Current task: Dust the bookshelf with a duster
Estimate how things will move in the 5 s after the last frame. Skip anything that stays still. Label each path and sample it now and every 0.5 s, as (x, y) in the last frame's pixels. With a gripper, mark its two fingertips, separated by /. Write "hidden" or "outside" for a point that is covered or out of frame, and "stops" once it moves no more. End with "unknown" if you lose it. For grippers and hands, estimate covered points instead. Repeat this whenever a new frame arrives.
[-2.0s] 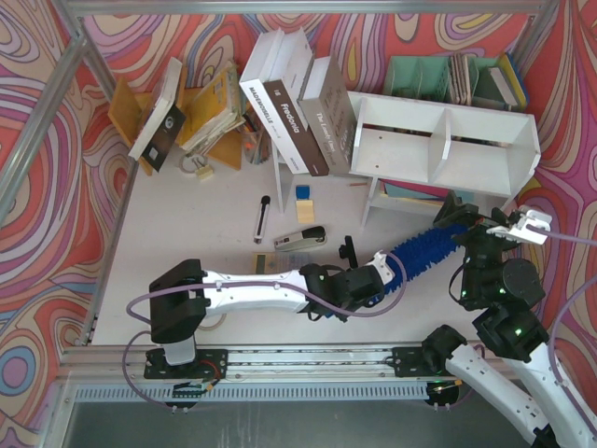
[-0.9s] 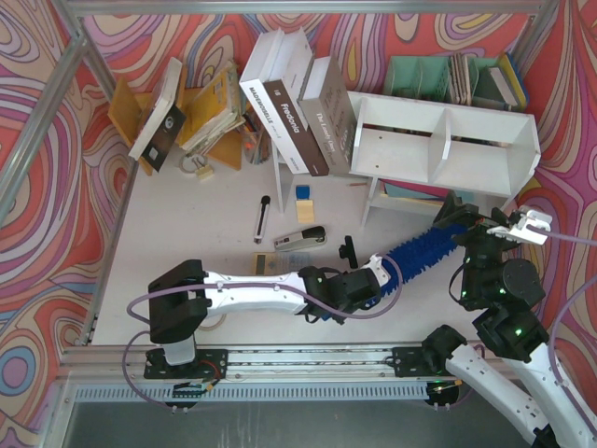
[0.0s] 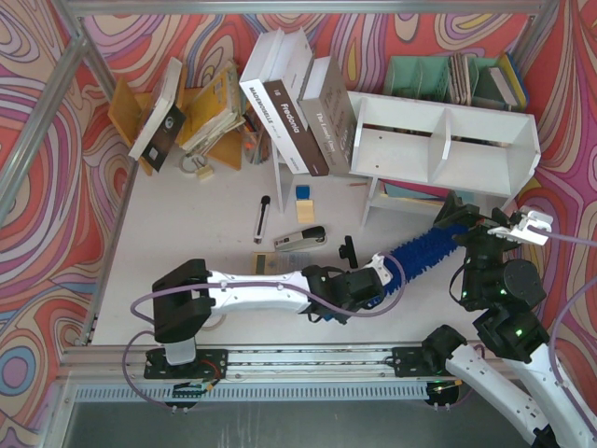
blue fluffy duster: (404, 262) (402, 263) (387, 260) (356, 254) (347, 255) (346, 248) (379, 250) (419, 253) (404, 266) (358, 262) (310, 250)
robot's left gripper: (344, 304)/(349, 311) (342, 306)/(347, 313) (346, 299)/(352, 306) (304, 302)/(311, 307) (305, 306)/(313, 311) (305, 302)/(312, 308) (319, 298)/(326, 305) (356, 299)/(362, 307) (340, 311)/(345, 319) (297, 317)/(304, 325) (250, 317)/(257, 324)

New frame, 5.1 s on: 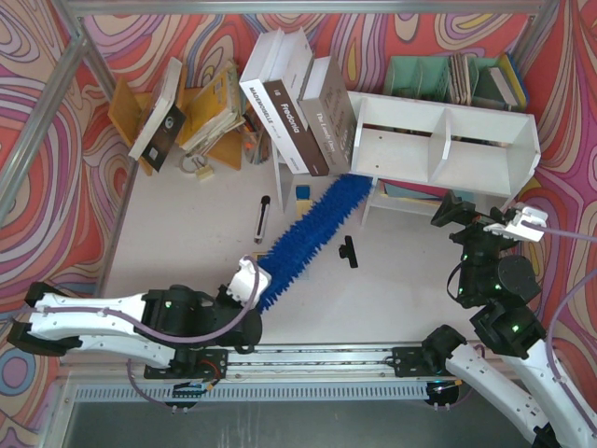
blue fluffy duster: (298, 246) (269, 238) (282, 233) (320, 228) (311, 228) (285, 231) (278, 234) (277, 232) (273, 226) (283, 233) (272, 222)
robot's left gripper: (239, 316)/(247, 322) (231, 309)/(240, 313) (255, 298)/(265, 300) (303, 290)/(312, 294) (278, 288)/(287, 292) (242, 293)/(252, 295) (254, 303)/(263, 305) (257, 304)/(266, 306) (251, 288)/(260, 290) (257, 307)/(265, 309) (252, 281)/(262, 283)

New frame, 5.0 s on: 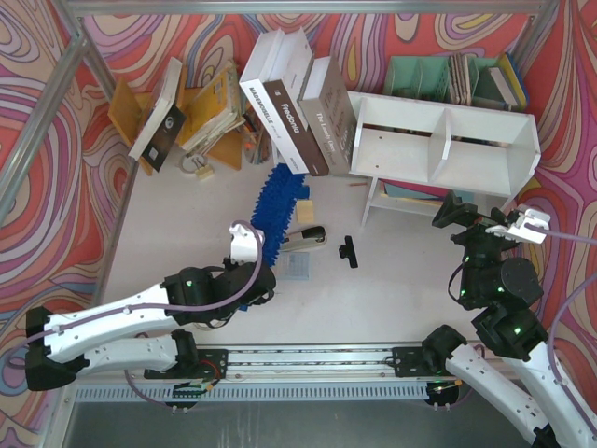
blue fluffy duster: (271, 221) (315, 221) (306, 223) (279, 223) (307, 219) (334, 225) (336, 225) (335, 232) (327, 220) (335, 227) (336, 230)
robot's left gripper: (252, 281)/(262, 283) (286, 279)/(295, 283) (293, 282)/(302, 286) (245, 286)/(255, 288) (286, 281)/(295, 284) (307, 298)/(315, 302) (308, 282)/(317, 286) (301, 303)/(310, 308) (303, 281)/(312, 285) (305, 293)/(314, 297) (304, 302)/(312, 306)

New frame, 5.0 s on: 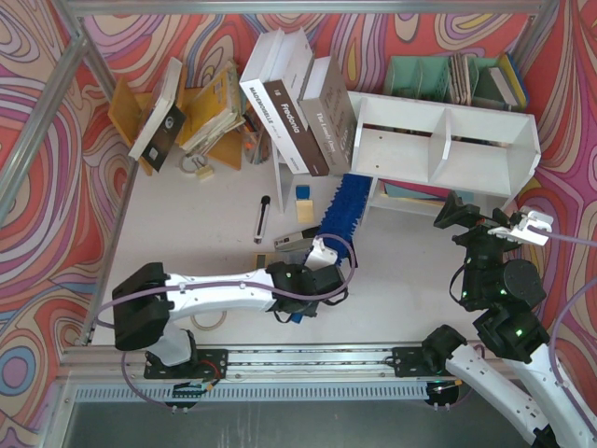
blue fluffy duster: (336, 231) (334, 226) (333, 226) (323, 220) (326, 221) (326, 224) (321, 229) (316, 234) (321, 240) (335, 246) (352, 198)
robot's left gripper: (303, 301)/(312, 305) (303, 299)/(311, 302) (300, 294)/(309, 298) (301, 287)/(309, 291) (299, 302)/(307, 306) (304, 288)/(312, 291) (300, 302)/(308, 306) (290, 291)/(298, 296) (254, 305)/(262, 311) (254, 312)/(261, 321) (270, 276)/(278, 284)
robot's right gripper: (453, 192)/(493, 206) (453, 192)/(493, 206) (453, 192)/(493, 206) (454, 192)/(493, 206) (454, 192)/(493, 206) (454, 192)/(493, 206) (454, 192)/(493, 206) (454, 192)/(493, 206) (446, 185)/(486, 199) (452, 177)/(492, 192) (461, 170)/(501, 187)

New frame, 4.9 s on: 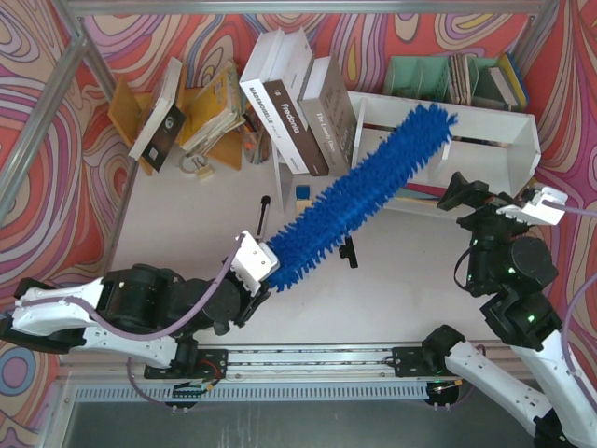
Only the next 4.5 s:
blue fluffy duster: (346, 207) (383, 148) (409, 172) (403, 225) (392, 261) (387, 238) (413, 236) (419, 242) (414, 252) (402, 265)
robot's left gripper: (264, 285)/(272, 294) (318, 229)/(327, 236) (353, 218)/(361, 225) (343, 270)/(349, 280) (318, 292)/(322, 302) (311, 273)/(316, 282) (326, 273)/(330, 283) (334, 277)/(338, 287) (324, 264)/(337, 287) (273, 236)/(304, 264)
robot's right gripper: (458, 174)/(498, 190) (465, 163)/(505, 182) (457, 158)/(498, 177) (457, 161)/(498, 180) (447, 164)/(487, 180) (416, 190)/(445, 214) (405, 214)/(424, 241) (407, 225)/(415, 243) (406, 236)/(408, 242) (394, 255)/(395, 261)

